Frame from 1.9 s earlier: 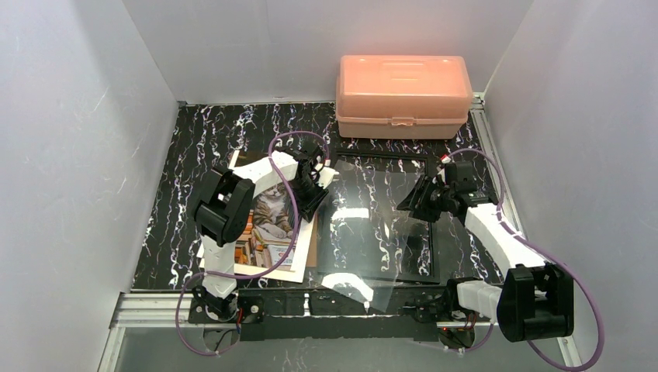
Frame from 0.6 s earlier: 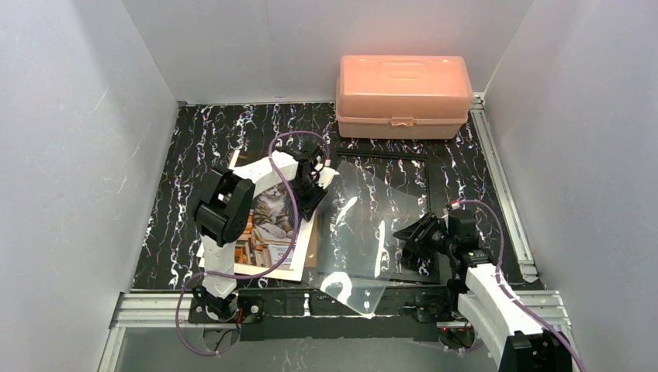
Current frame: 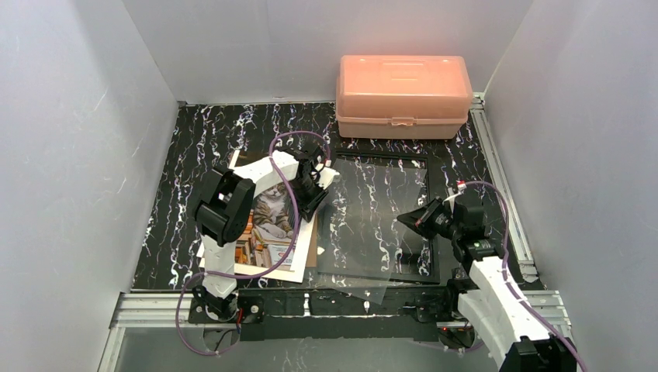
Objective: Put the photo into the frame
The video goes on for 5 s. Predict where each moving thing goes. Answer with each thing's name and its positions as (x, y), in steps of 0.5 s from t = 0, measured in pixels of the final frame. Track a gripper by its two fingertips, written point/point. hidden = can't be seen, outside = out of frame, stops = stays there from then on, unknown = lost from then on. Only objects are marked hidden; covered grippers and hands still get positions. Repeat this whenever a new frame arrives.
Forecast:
clear plastic sheet: (370, 224) (377, 211) (377, 210) (377, 207) (376, 204) (373, 199) (370, 190) stops
left gripper: (304, 218)/(309, 221) (306, 211)/(311, 214) (304, 209)/(309, 212) (304, 208)/(309, 211) (307, 210)/(312, 213) (311, 214)/(316, 217) (310, 215)/(315, 217) (307, 213)/(312, 215) (304, 210)/(309, 212) (303, 210)/(308, 212) (294, 204)/(299, 205)
right gripper: (396, 217)/(398, 219) (406, 191)/(408, 193) (413, 186)/(415, 188) (411, 181)/(413, 183) (405, 177)/(407, 179) (396, 171)/(398, 173) (390, 157)/(391, 159) stops

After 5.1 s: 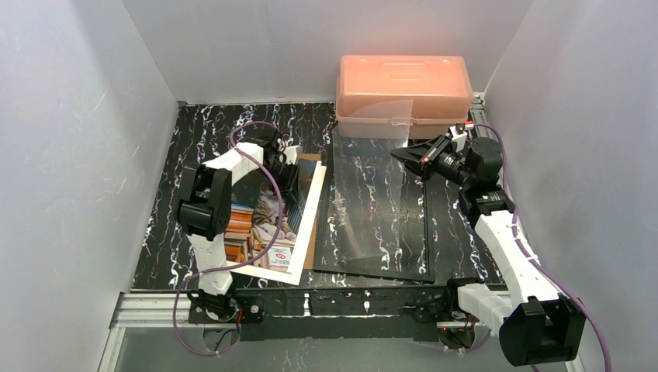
clear plastic sheet: (371, 186) (359, 178) (341, 184) (344, 193) (356, 204) (368, 214) (372, 215) (373, 213) (374, 210) stops
right gripper: (390, 152)/(391, 154) (384, 143)/(385, 145) (361, 148)/(362, 150) (369, 160)/(370, 162) (385, 174)/(386, 176) (400, 188)/(402, 190) (405, 190)/(407, 192) (407, 188)/(409, 190) (408, 185)/(410, 187) stops

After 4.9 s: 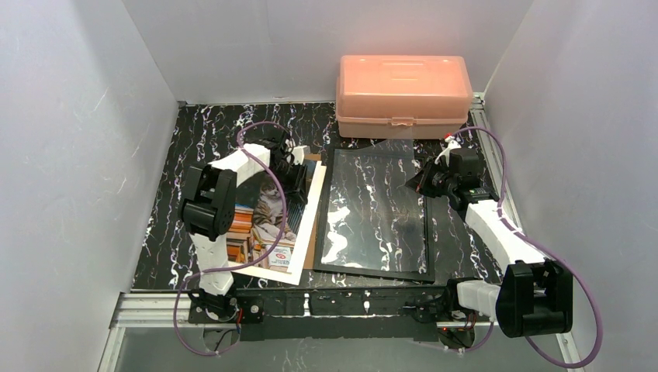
clear plastic sheet: (374, 207) (370, 209) (367, 211) (365, 209) (363, 200) (370, 193) (372, 185) (365, 190) (357, 190) stops
right gripper: (404, 183)/(406, 185) (402, 185)/(404, 187) (399, 184)/(401, 186) (394, 180)/(395, 182) (389, 165)/(390, 167) (392, 159)/(393, 162) (393, 154)/(394, 156) (386, 156)/(387, 158) (380, 158)/(381, 160) stops

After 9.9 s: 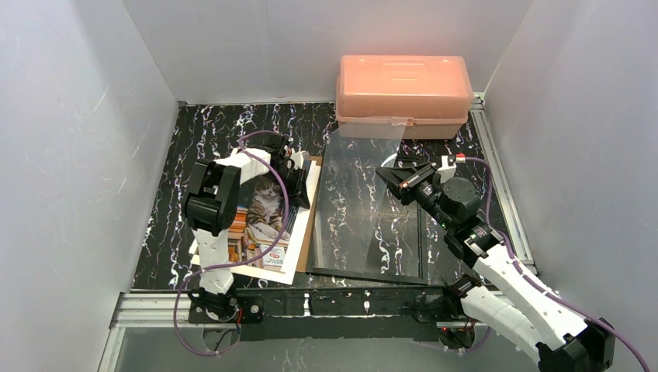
clear plastic sheet: (355, 196) (356, 200) (348, 197) (358, 196) (361, 194) (362, 192) (361, 189) (358, 186) (358, 194) (358, 202) (359, 210)
right gripper: (375, 169)/(376, 171) (376, 172)/(377, 174) (373, 169)/(374, 171) (379, 164)/(380, 166) (380, 161)/(381, 163) (380, 159)/(381, 161) (379, 157)/(380, 159) (378, 155)/(379, 157) (382, 163)/(383, 165) (386, 170)/(388, 172) (390, 179)/(392, 181)

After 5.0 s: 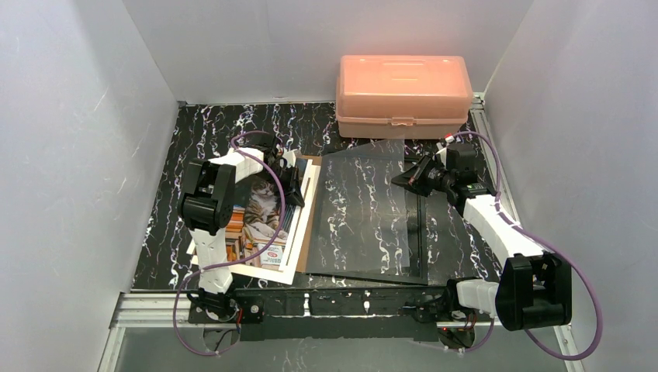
right gripper: (391, 180)/(392, 182) (398, 195)/(400, 197) (404, 200)/(406, 202) (404, 194)/(405, 196) (399, 190)/(400, 192) (396, 189)/(397, 191) (394, 190)/(395, 192) (391, 187)/(392, 189) stops

